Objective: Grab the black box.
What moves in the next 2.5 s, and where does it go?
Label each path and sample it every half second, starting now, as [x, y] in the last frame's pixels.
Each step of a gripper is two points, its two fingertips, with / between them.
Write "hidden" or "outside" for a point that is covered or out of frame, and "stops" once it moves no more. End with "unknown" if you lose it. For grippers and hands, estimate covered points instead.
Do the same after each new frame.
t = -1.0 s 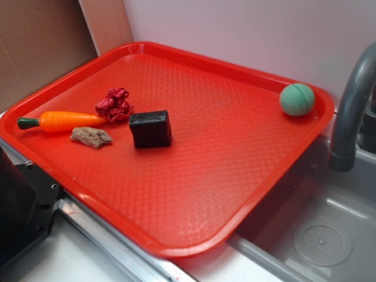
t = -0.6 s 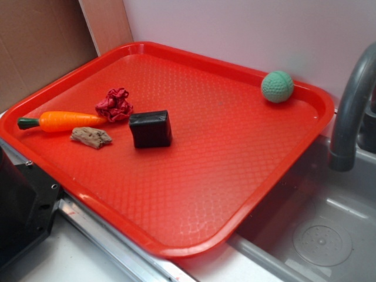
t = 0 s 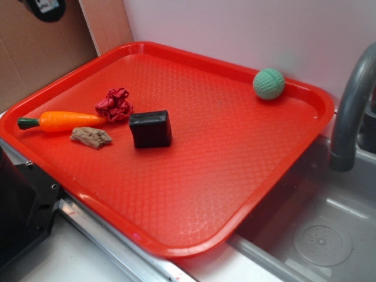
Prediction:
black box: [150, 129] [150, 129] [150, 129] [149, 129] [142, 125] [133, 123]
robot's right gripper: [39, 3]/[58, 16] [76, 45]/[91, 64] [134, 93]/[142, 117] [152, 127]/[156, 152] [135, 119]/[141, 134] [121, 104]/[128, 118]

